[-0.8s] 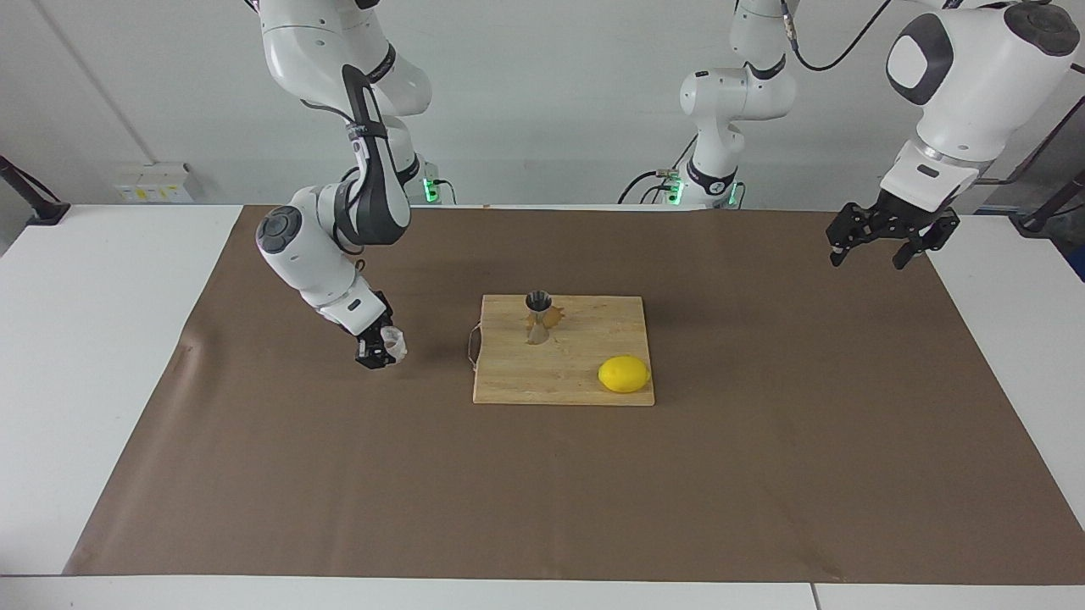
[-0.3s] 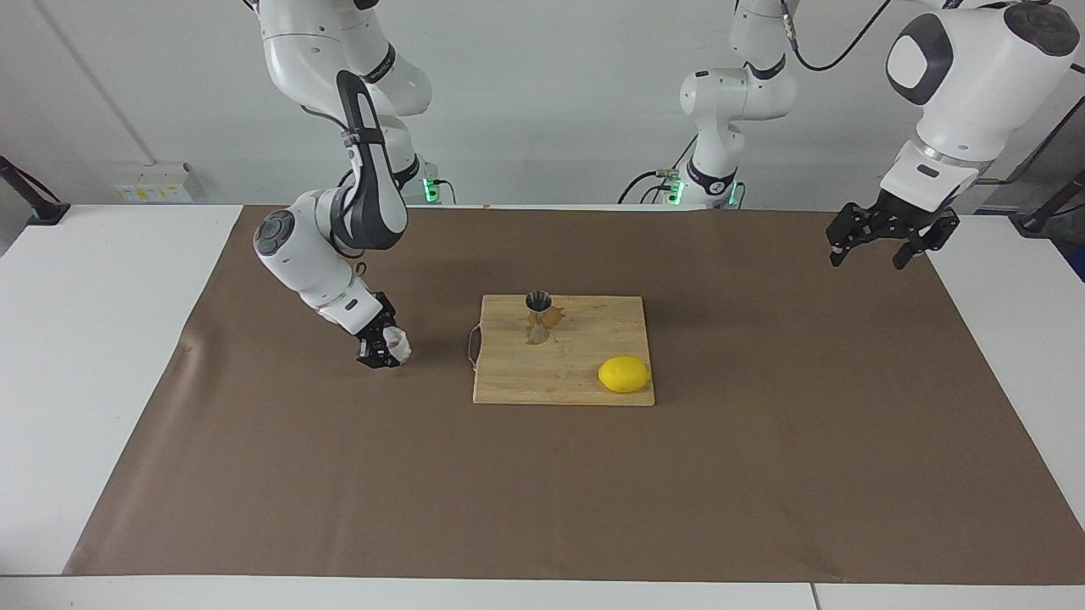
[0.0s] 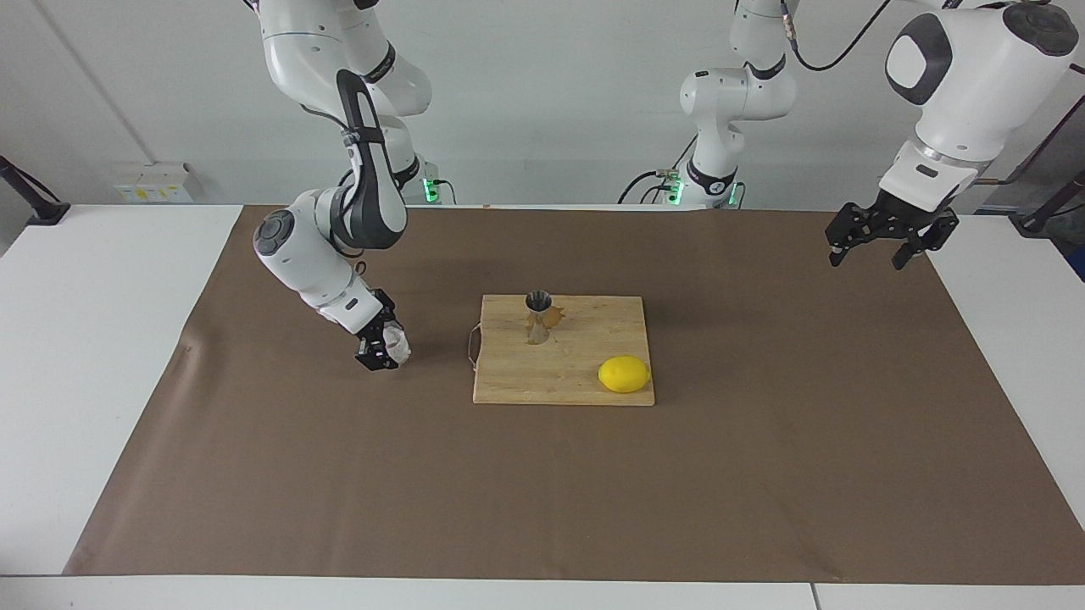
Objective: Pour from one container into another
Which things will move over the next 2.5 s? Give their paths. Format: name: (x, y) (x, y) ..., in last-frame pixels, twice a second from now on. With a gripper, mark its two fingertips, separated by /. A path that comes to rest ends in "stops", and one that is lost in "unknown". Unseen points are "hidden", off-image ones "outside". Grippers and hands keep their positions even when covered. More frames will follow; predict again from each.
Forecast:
robot's left gripper: (839, 261)/(897, 263) (840, 260)/(899, 262) (849, 255)/(909, 256) (855, 251)/(914, 252) (870, 259)/(931, 260) (871, 264)/(931, 264)
robot's right gripper: (393, 366)/(398, 333) (384, 341)/(390, 302) (312, 296)/(346, 259) (289, 273)/(347, 258) (294, 234)/(352, 241) (293, 232)/(351, 241)

